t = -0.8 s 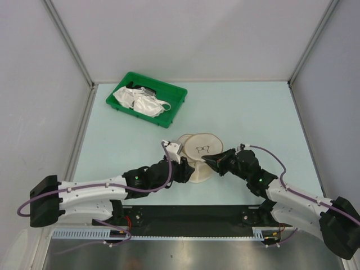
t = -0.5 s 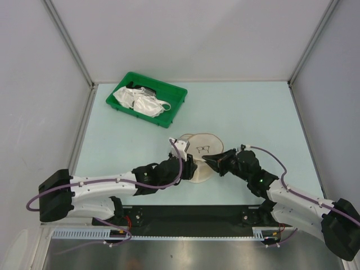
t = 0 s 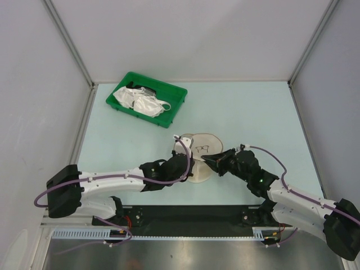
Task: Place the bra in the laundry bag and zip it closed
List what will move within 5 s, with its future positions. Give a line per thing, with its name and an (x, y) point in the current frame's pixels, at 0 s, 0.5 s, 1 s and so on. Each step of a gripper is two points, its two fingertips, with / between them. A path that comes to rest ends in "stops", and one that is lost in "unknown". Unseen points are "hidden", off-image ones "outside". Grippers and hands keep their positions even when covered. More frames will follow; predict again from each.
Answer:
round beige mesh laundry bag: (200, 156) (200, 155) (201, 152) (198, 152) (198, 151) (197, 147) (202, 151) (205, 152) (204, 153) (203, 151) (208, 151)
robot's left gripper: (193, 161)/(193, 161) (183, 155)/(183, 155) (199, 166)/(199, 166) (205, 170)/(205, 170) (201, 165)/(201, 165) (180, 156)/(180, 156) (201, 166)/(201, 166) (210, 165)/(210, 165) (203, 163)/(203, 163) (189, 159)/(189, 159) (206, 163)/(206, 163)
robot's right gripper: (202, 158)/(202, 158) (207, 157)/(207, 157) (200, 137)/(207, 142) (206, 159)/(214, 164) (207, 157)/(207, 157) (212, 150)/(212, 150) (209, 142)/(219, 147) (214, 160)/(220, 167) (216, 159)/(216, 159) (222, 147)/(222, 147) (216, 155)/(223, 160)

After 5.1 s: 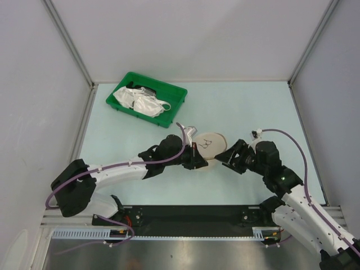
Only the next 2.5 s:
round beige mesh laundry bag: (209, 151) (206, 149) (199, 150) (199, 151) stops
robot's left gripper: (208, 164)/(208, 164) (200, 161)/(200, 161) (186, 156)/(186, 156) (195, 160)/(195, 160) (194, 161)/(194, 161) (170, 154)/(177, 153)
robot's right gripper: (216, 157)/(222, 162) (219, 155)/(219, 155) (217, 148)/(217, 148) (207, 151)/(216, 156) (209, 151)/(209, 151) (212, 152)/(224, 160)

